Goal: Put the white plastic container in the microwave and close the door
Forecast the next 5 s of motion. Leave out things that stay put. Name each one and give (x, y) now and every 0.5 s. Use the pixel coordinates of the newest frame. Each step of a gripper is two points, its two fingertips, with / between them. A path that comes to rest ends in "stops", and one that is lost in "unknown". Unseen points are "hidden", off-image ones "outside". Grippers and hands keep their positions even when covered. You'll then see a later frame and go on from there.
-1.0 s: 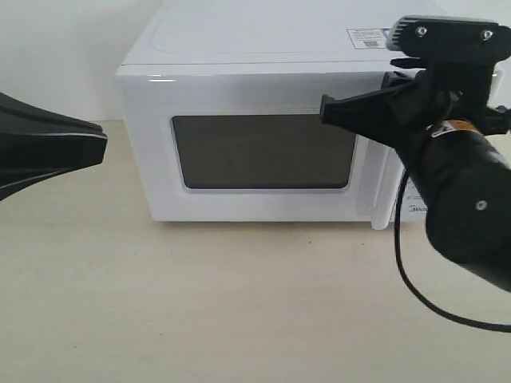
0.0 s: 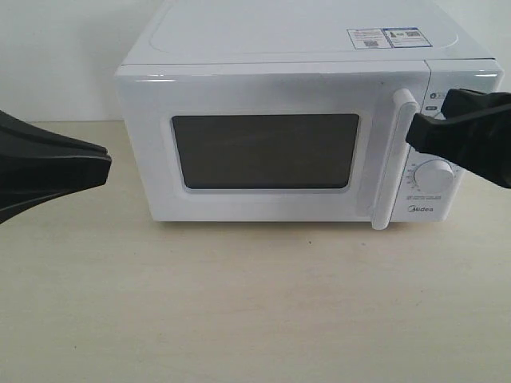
robot's left gripper: (111, 164)/(113, 168) (112, 165)/(114, 169) outside outside outside outside outside stops
robot's right gripper: (455, 95)/(456, 95) (455, 95)/(455, 95) (456, 94)/(457, 94) (457, 94)/(457, 94) (457, 93)/(458, 93) (457, 93)/(458, 93) (457, 93)/(458, 93) (457, 93)/(458, 93) (458, 94)/(458, 94) outside outside

